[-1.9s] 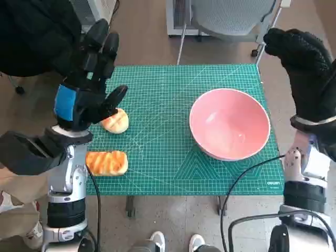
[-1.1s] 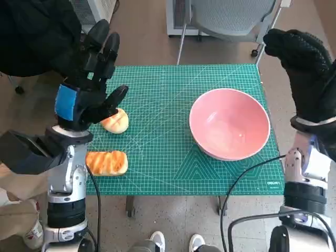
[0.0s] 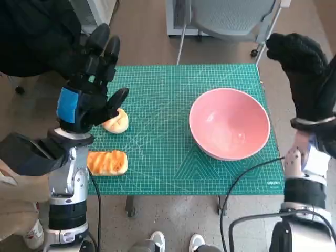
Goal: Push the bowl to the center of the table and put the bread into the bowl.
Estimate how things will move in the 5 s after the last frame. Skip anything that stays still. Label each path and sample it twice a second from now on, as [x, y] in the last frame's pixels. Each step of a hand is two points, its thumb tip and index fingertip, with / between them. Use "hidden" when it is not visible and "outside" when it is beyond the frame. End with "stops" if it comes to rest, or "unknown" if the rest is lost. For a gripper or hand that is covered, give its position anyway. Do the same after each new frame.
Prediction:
pink bowl: [229, 124] [229, 124] [229, 124] [229, 124] [229, 124] [229, 124] [228, 125] [225, 126] [222, 127] [217, 127] [208, 127]
hand on the left: [127, 90]/[116, 37] [126, 89]/[114, 38] [120, 90]/[108, 38] [115, 88]/[104, 39] [110, 88]/[101, 40] [106, 88]/[98, 41] [104, 89]/[95, 42] [101, 91]/[90, 44] [97, 94]/[85, 47] [96, 96]/[82, 48] [95, 98]/[80, 49]
hand on the right: [335, 54]/[272, 36] [335, 57]/[299, 41] [334, 61]/[301, 55] [328, 70]/[298, 66] [323, 76]/[293, 72] [316, 79]/[288, 75] [308, 81]/[281, 77] [300, 83]/[273, 80] [292, 85]/[266, 82] [284, 86]/[259, 84] [274, 82]/[249, 80]

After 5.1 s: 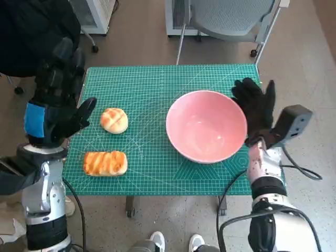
pink bowl: [206, 127] [195, 128] [187, 129] [182, 129] stops
hand on the left: [94, 99]/[80, 49] [90, 102]/[75, 55] [88, 106]/[71, 58] [85, 107]/[67, 58] [85, 107]/[68, 58] [87, 106]/[70, 57] [91, 102]/[74, 52] [100, 98]/[86, 46] [116, 117]/[102, 50] [109, 141]/[108, 81] [103, 166]/[115, 111]
hand on the right: [272, 81]/[247, 79] [259, 77]/[235, 76] [247, 75]/[223, 74] [240, 73]/[217, 73] [242, 71]/[218, 71] [260, 59]/[233, 57] [289, 37]/[249, 25] [314, 43]/[245, 25] [321, 46]/[249, 28] [317, 46]/[246, 29] [313, 47]/[243, 29]

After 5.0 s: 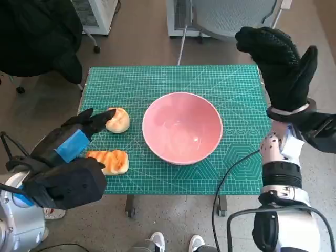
long bread loaf: [106, 163] [106, 163] [106, 163] [106, 163] [106, 163] [106, 163] [106, 163] [106, 159] [106, 157] [108, 153] [115, 135]
hand on the left: [103, 166]/[115, 111] [101, 170]/[116, 122] [100, 175]/[117, 134] [100, 178]/[117, 140] [100, 180]/[116, 141] [102, 180]/[116, 140] [103, 178]/[117, 139] [106, 173]/[117, 143] [106, 170]/[118, 144] [108, 166]/[120, 141] [110, 150]/[129, 121]
hand on the right: [313, 47]/[243, 29] [313, 48]/[243, 31] [313, 50]/[244, 33] [314, 50]/[244, 33] [314, 51]/[244, 33] [312, 52]/[243, 36] [317, 51]/[245, 34] [320, 51]/[247, 34] [321, 50]/[247, 33] [320, 52]/[247, 35] [318, 52]/[245, 36]

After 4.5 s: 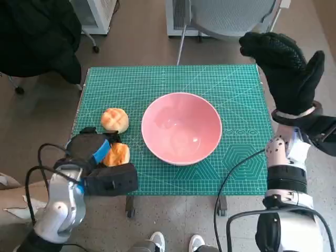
long bread loaf: [108, 153] [115, 135] [121, 117] [135, 101] [173, 93] [185, 97] [184, 102] [184, 106] [177, 143] [178, 141] [179, 139]
hand on the left: [108, 166]/[120, 141] [110, 150]/[129, 121] [112, 134]/[138, 101] [122, 118]/[153, 84] [160, 104]/[191, 80] [174, 107]/[204, 86] [175, 112]/[202, 91] [174, 108]/[202, 82] [170, 106]/[197, 73] [146, 109]/[172, 70] [122, 111]/[146, 67]
hand on the right: [320, 52]/[247, 35] [318, 52]/[245, 36] [316, 52]/[243, 37] [314, 52]/[242, 37] [314, 52]/[242, 37] [318, 54]/[244, 37] [322, 54]/[248, 36] [320, 54]/[247, 36] [320, 54]/[248, 36] [317, 54]/[245, 37] [313, 54]/[243, 38]

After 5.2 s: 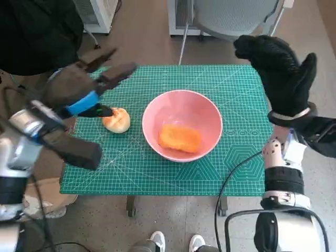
hand on the left: [112, 112]/[136, 66] [110, 119]/[131, 74] [107, 126]/[126, 83] [104, 133]/[121, 91] [106, 135]/[124, 96] [108, 136]/[127, 100] [112, 137]/[129, 103] [114, 136]/[129, 107] [115, 135]/[128, 111] [116, 135]/[127, 114] [116, 134]/[126, 116]
hand on the right: [312, 54]/[242, 38] [312, 53]/[240, 37] [312, 52]/[239, 37] [311, 50]/[238, 37] [318, 49]/[244, 35] [322, 48]/[247, 33] [325, 48]/[248, 32] [327, 49]/[249, 33] [329, 51]/[250, 34] stops

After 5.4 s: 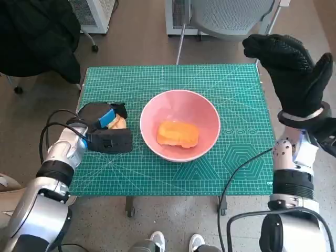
round bread bun: [113, 124] [110, 119] [105, 107] [106, 96] [122, 90] [162, 89] [181, 96] [181, 100] [178, 104] [186, 115] [184, 115]
hand on the left: [116, 134]/[126, 116] [113, 129]/[123, 112] [108, 118]/[119, 98] [108, 110]/[119, 85] [122, 104]/[136, 80] [159, 103]/[177, 80] [177, 108]/[199, 88] [177, 112]/[199, 91] [171, 112]/[197, 85] [170, 113]/[194, 76] [168, 111]/[191, 68]

